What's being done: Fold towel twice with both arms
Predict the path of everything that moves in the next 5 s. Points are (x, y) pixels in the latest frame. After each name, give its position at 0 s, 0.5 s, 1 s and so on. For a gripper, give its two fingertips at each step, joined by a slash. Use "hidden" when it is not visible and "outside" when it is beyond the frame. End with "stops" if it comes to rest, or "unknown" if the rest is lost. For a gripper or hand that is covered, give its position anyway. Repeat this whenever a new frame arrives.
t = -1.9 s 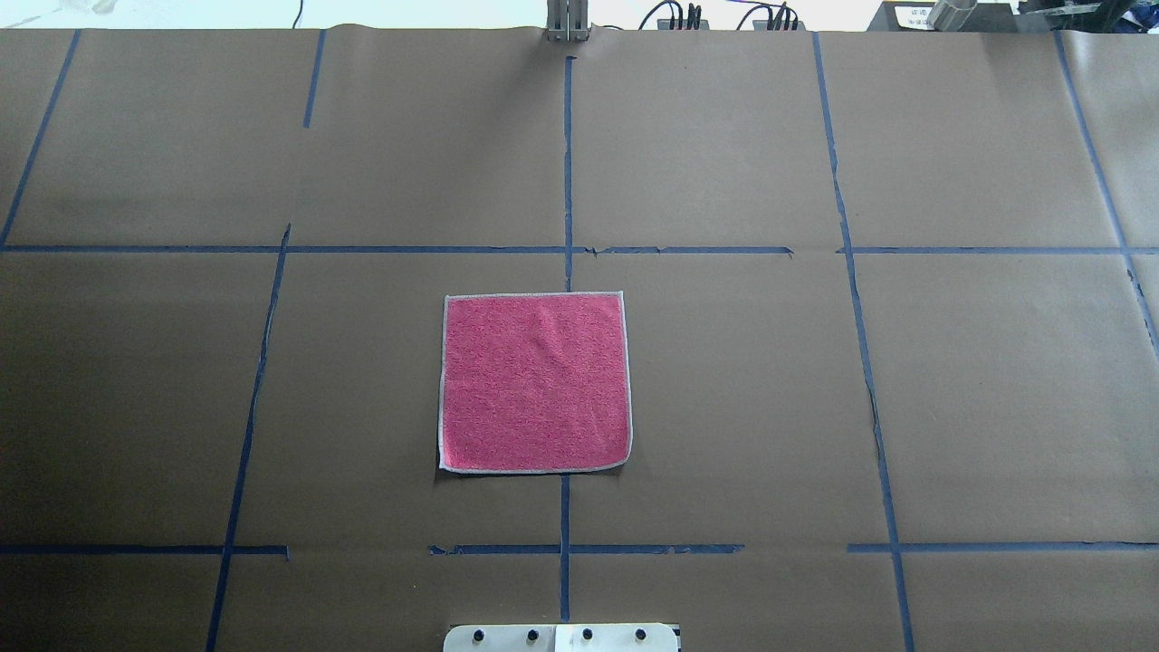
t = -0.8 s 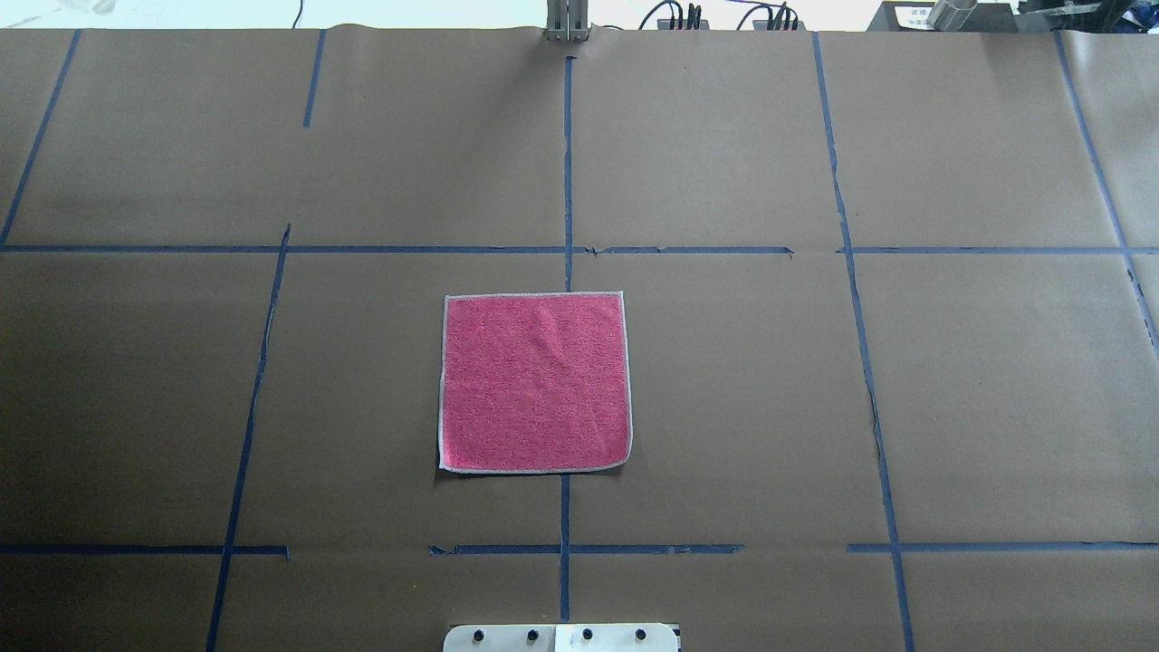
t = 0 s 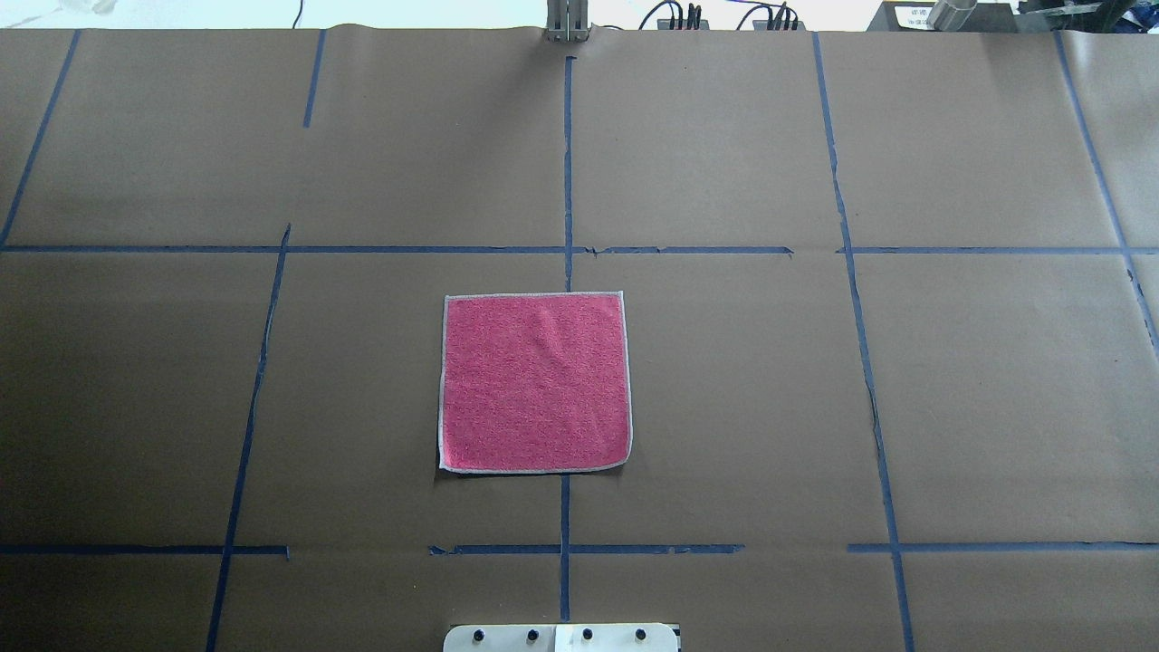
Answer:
robot's left gripper: outside outside (156, 262)/(230, 253) (338, 354)/(411, 334) (417, 442)/(480, 421) (427, 463)/(476, 447) (428, 464)/(468, 451) (431, 463)/(458, 454) (443, 460)/(449, 458) (449, 456)/(449, 456) (448, 448)/(449, 447)
robot's right gripper: outside outside outside outside (1070, 211)/(1130, 218) (1013, 217)/(1074, 231) (988, 218)/(1050, 233) (987, 218)/(1049, 233) (978, 220)/(1040, 237) (825, 276)/(893, 299) (653, 364)/(720, 390)

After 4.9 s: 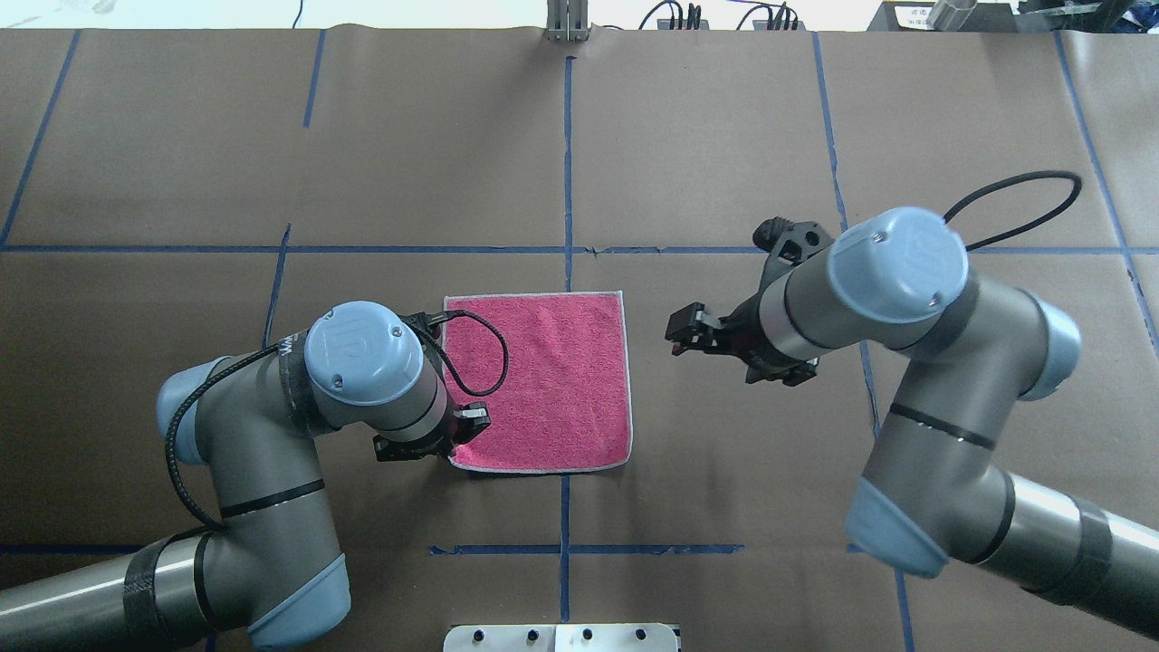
pink and grey towel: (536, 382) (536, 382) (536, 382) (536, 382) (536, 382) (536, 381) (535, 374) (534, 362) (533, 350) (533, 337) (529, 324)
robot's left gripper: (448, 450)/(449, 449) (449, 444)/(450, 443) (450, 443)/(451, 443) (450, 443)/(451, 443) (448, 443)/(449, 443) (447, 444)/(447, 443) (448, 438)/(449, 437) (445, 400)/(446, 400) (457, 365)/(457, 365) (457, 332)/(457, 332) (452, 304)/(452, 304)
robot's right gripper: (674, 351)/(741, 376) (613, 406)/(676, 428) (604, 452)/(658, 469) (609, 458)/(647, 469) (610, 456)/(645, 467) (621, 460)/(629, 463) (623, 451)/(623, 451) (620, 402)/(620, 402) (601, 356)/(601, 356) (602, 315)/(602, 316) (589, 289)/(589, 289)

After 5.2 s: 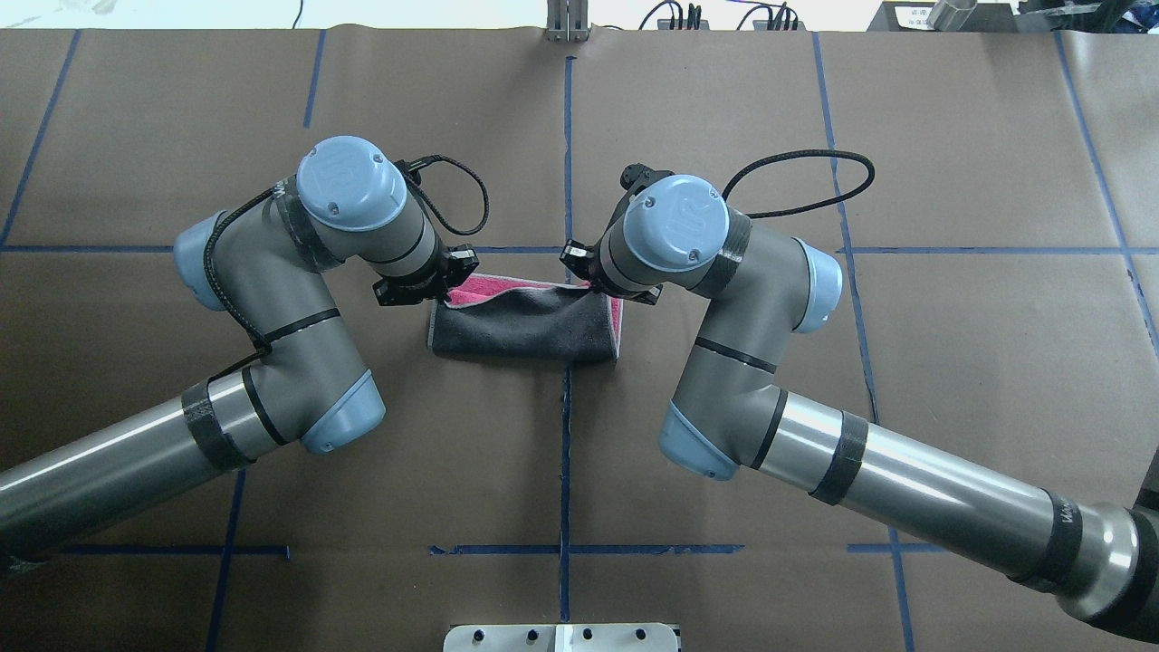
pink and grey towel: (527, 319) (527, 317) (528, 314) (529, 313) (529, 313) (529, 313) (529, 313) (529, 313) (528, 313) (534, 314) (550, 315)
robot's left gripper: (444, 299)/(445, 298) (439, 297)/(440, 297) (440, 294)/(446, 291) (404, 292)/(454, 269) (409, 334)/(466, 301) (430, 354)/(464, 333) (427, 347)/(457, 328) (425, 345)/(453, 328) (430, 342)/(450, 330) (441, 323)/(443, 322) (488, 307)/(489, 306)
robot's right gripper: (594, 285)/(595, 285) (605, 282)/(606, 282) (609, 279)/(614, 281) (623, 248)/(671, 271) (658, 214)/(716, 243) (691, 203)/(756, 225) (698, 198)/(764, 220) (703, 199)/(769, 221) (705, 198)/(771, 220) (713, 199)/(779, 220) (766, 201)/(834, 223)

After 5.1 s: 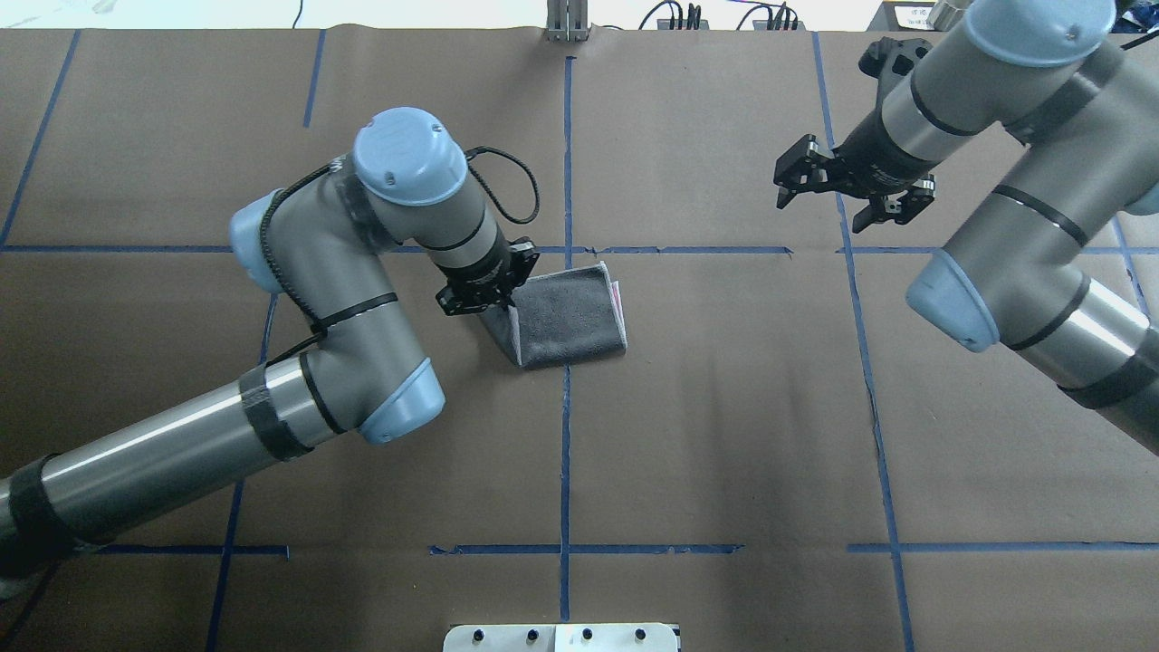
pink and grey towel: (552, 315) (576, 312) (590, 307) stops
robot's left gripper: (503, 305)/(504, 304) (599, 294)/(600, 293) (627, 312)/(647, 301) (600, 314)/(659, 281) (456, 280)/(519, 245) (201, 243)/(279, 226) outside outside outside outside outside
robot's right gripper: (777, 204)/(846, 226) (843, 231)/(914, 251) (863, 241)/(934, 259) (879, 237)/(951, 254) (991, 238)/(1065, 241) outside outside outside stops

